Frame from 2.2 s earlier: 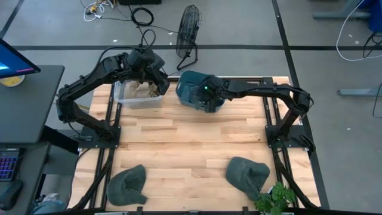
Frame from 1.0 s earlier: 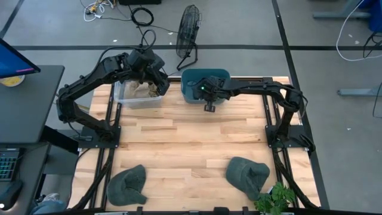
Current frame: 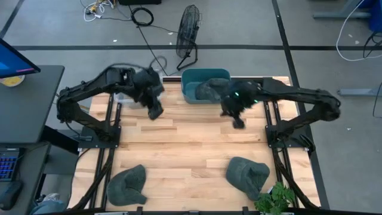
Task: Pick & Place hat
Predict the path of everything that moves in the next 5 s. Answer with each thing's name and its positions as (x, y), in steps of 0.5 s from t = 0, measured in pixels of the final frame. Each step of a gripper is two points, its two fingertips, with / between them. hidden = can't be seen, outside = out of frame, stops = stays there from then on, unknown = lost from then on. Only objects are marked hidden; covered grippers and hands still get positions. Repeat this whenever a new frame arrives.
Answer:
dark green cap: (248, 176) (248, 176) (246, 177) (242, 178) (233, 170) (218, 112) (215, 84) (207, 85) (207, 88) stops
robot's left gripper: (161, 105)/(164, 110) (157, 118)/(160, 122) (157, 120)/(160, 125) (157, 120)/(160, 125) (157, 120)/(160, 125) (161, 119)/(163, 124) (163, 118)/(165, 123) (163, 117)/(166, 122) (163, 117)/(166, 122) (160, 119)/(163, 123) (139, 148)/(144, 151)
robot's right gripper: (221, 116)/(221, 116) (249, 157)/(244, 151) (255, 175)/(247, 167) (242, 172)/(238, 167) (236, 164)/(236, 164) (218, 111)/(218, 111) (216, 79)/(216, 79) (205, 76)/(205, 76) (205, 83)/(203, 81) (210, 87)/(209, 82) (205, 106)/(205, 100)

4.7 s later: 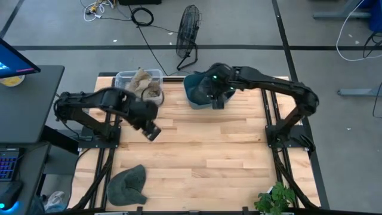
dark green cap: (127, 186) (127, 186) (127, 186) (127, 186) (135, 180) (148, 170) (162, 160) (175, 148) (182, 139) (184, 128) (205, 98)
robot's left gripper: (151, 128)/(155, 132) (134, 162)/(140, 164) (125, 175)/(130, 177) (123, 180)/(128, 182) (121, 177)/(126, 179) (123, 179)/(127, 181) (150, 164)/(151, 164) (175, 135)/(175, 135) (179, 130)/(180, 130) (179, 119)/(182, 124) (182, 112)/(187, 118)
robot's right gripper: (207, 95)/(206, 90) (204, 113)/(203, 106) (204, 122)/(201, 113) (202, 122)/(200, 112) (199, 121)/(197, 111) (199, 121)/(197, 111) (192, 130)/(189, 120) (185, 138)/(181, 129) (184, 128)/(183, 122) (190, 119)/(190, 118) (210, 88)/(210, 87)

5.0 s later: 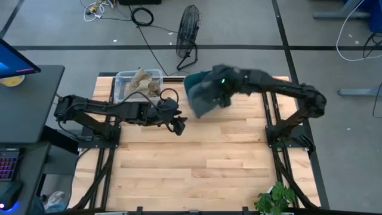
dark green cap: (205, 98) (208, 94) (210, 92) stops
robot's left gripper: (182, 112)/(187, 118) (181, 112)/(187, 118) (181, 112)/(186, 118) (179, 108)/(185, 113) (160, 98)/(165, 103) (146, 99)/(151, 105) (146, 106)/(149, 112) (141, 105)/(143, 110) (144, 107)/(147, 113) (147, 110)/(149, 116) (147, 109)/(149, 117)
robot's right gripper: (210, 88)/(210, 87) (212, 77)/(212, 76) (207, 83)/(206, 81) (209, 85)/(206, 79) (220, 91)/(219, 83) (238, 101)/(237, 96) (237, 109)/(236, 104) (243, 112)/(242, 107) (242, 114)/(240, 110) (241, 116)/(240, 112) (238, 120)/(236, 116)

